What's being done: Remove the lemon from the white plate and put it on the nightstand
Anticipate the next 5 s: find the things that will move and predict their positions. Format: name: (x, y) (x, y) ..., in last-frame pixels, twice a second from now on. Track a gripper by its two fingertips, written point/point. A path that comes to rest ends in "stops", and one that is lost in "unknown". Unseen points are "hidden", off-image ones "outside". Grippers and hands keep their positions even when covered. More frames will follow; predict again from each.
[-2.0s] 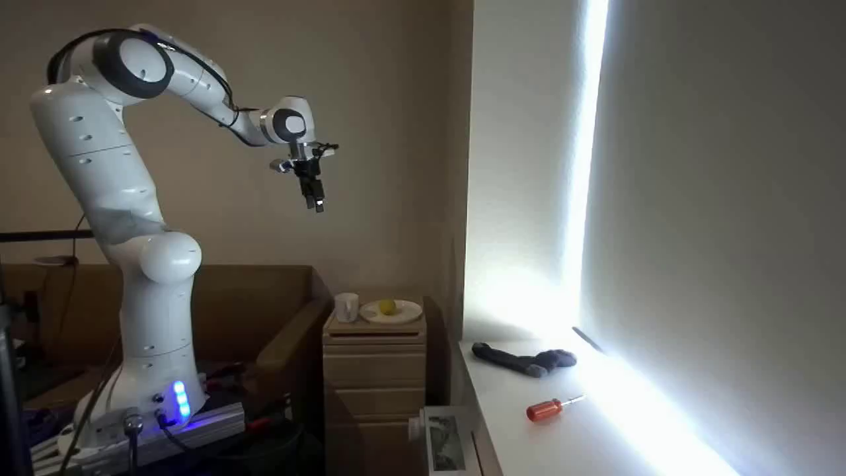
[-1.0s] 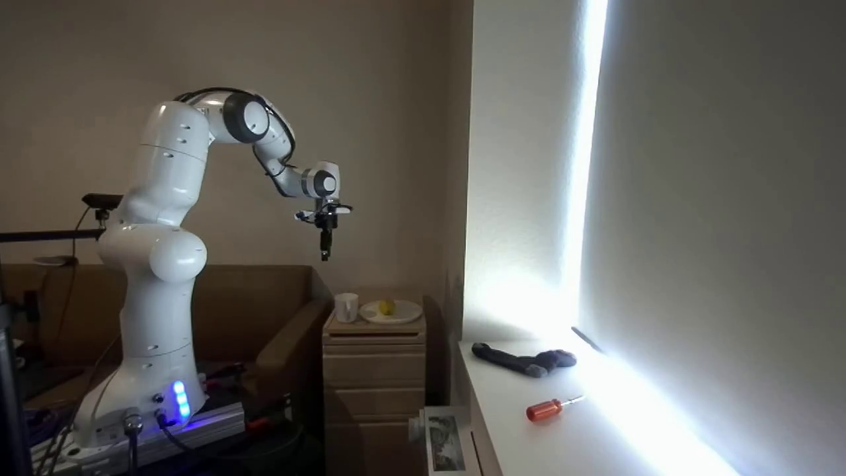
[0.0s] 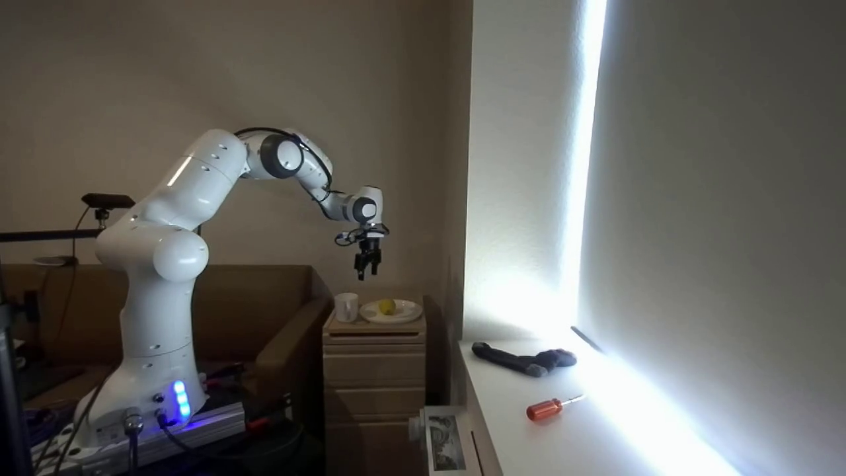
gripper: (363, 281)/(374, 275) (365, 280)/(378, 275) (371, 295)/(385, 288) (375, 301)/(390, 294) (375, 306)/(391, 299) (377, 305)/(390, 299) (380, 303)/(389, 299) (385, 300)/(387, 299) (381, 302)/(389, 298) (376, 304)/(391, 298) (376, 306)/(391, 300)

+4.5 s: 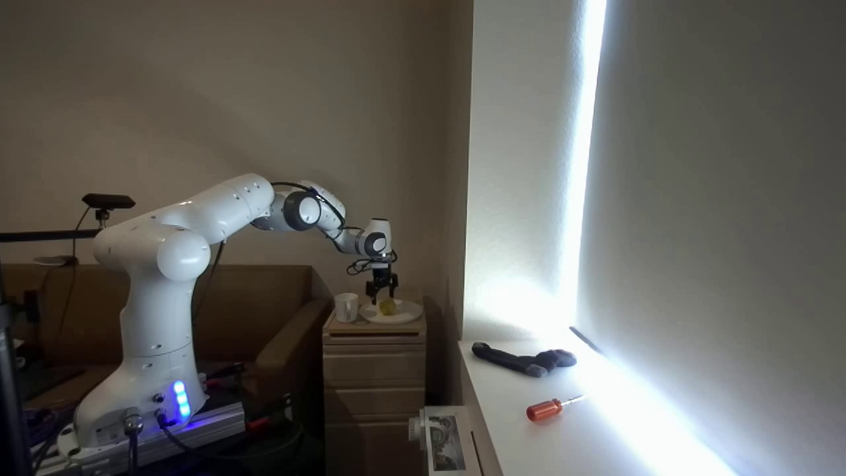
yellow lemon: (387, 307) (387, 307) (387, 307) (390, 307) (390, 307) (392, 307) (391, 304) (382, 293) (360, 275) (348, 267) (345, 276)
gripper: (376, 305)/(391, 298) (376, 306)/(391, 300) (376, 306)/(392, 299) (380, 308)/(397, 301) (380, 309)/(397, 301) (385, 308)/(397, 302) (386, 307)/(396, 303) (382, 291)/(392, 286) (362, 266)/(368, 261) (345, 269)/(349, 263) (346, 278)/(351, 273)

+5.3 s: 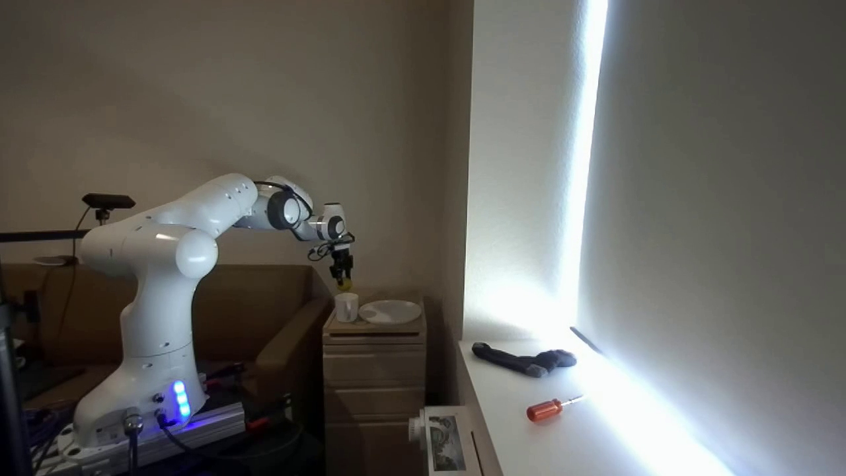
yellow lemon: (344, 284) (347, 285) (351, 286) (357, 289) (368, 295) (380, 301) (388, 305) stops
gripper: (342, 285)/(349, 280) (345, 284)/(354, 278) (347, 288)/(358, 283) (351, 290)/(361, 284) (360, 296)/(371, 291) (364, 291)/(377, 286) (357, 288)/(370, 282) (385, 285)/(403, 277) (384, 295)/(404, 292) (374, 293)/(394, 295) (375, 306)/(396, 309)

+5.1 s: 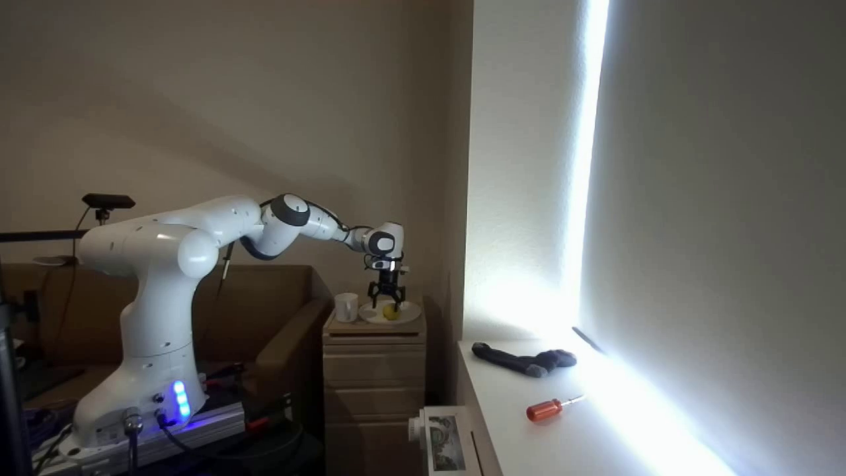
yellow lemon: (390, 311) (390, 311) (390, 311) (390, 309) (391, 302) (391, 296) (382, 281) (356, 266) (343, 277) hidden hidden
gripper: (376, 309)/(396, 311) (377, 313)/(397, 315) (380, 311)/(400, 312) (378, 311)/(398, 311) (381, 311)/(396, 311) (383, 307)/(398, 307) (381, 284)/(396, 281) (347, 266)/(360, 262) (336, 281)/(349, 277) (340, 299)/(353, 295) (341, 304)/(354, 299)

